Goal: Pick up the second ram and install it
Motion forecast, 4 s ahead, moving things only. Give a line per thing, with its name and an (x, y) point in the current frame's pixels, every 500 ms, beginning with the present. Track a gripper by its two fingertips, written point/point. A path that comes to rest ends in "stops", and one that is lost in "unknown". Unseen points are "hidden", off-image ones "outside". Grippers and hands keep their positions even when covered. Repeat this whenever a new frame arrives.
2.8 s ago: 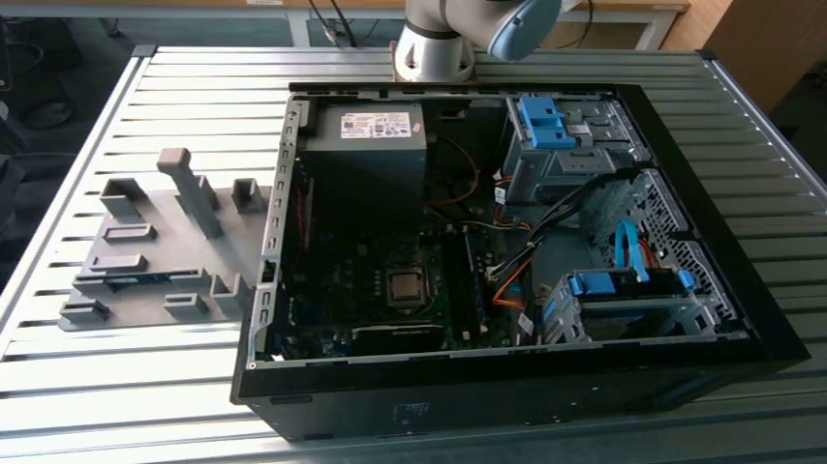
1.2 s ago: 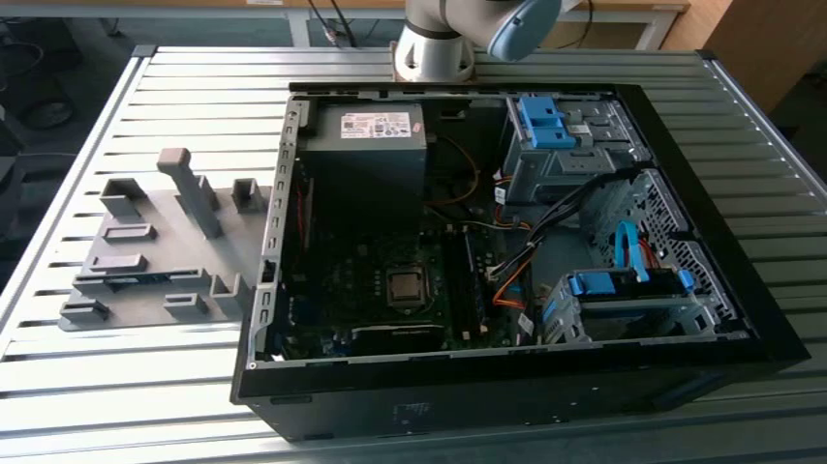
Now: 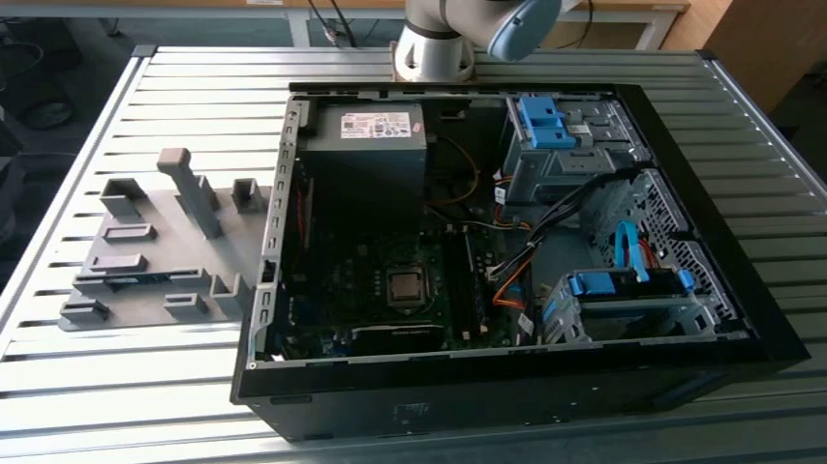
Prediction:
gripper: (19, 164)/(19, 164) (19, 164)/(19, 164) (20, 165)/(20, 166) (26, 166)/(23, 172) (29, 168)/(25, 174) (30, 166)/(24, 177) (32, 162)/(22, 180) stops

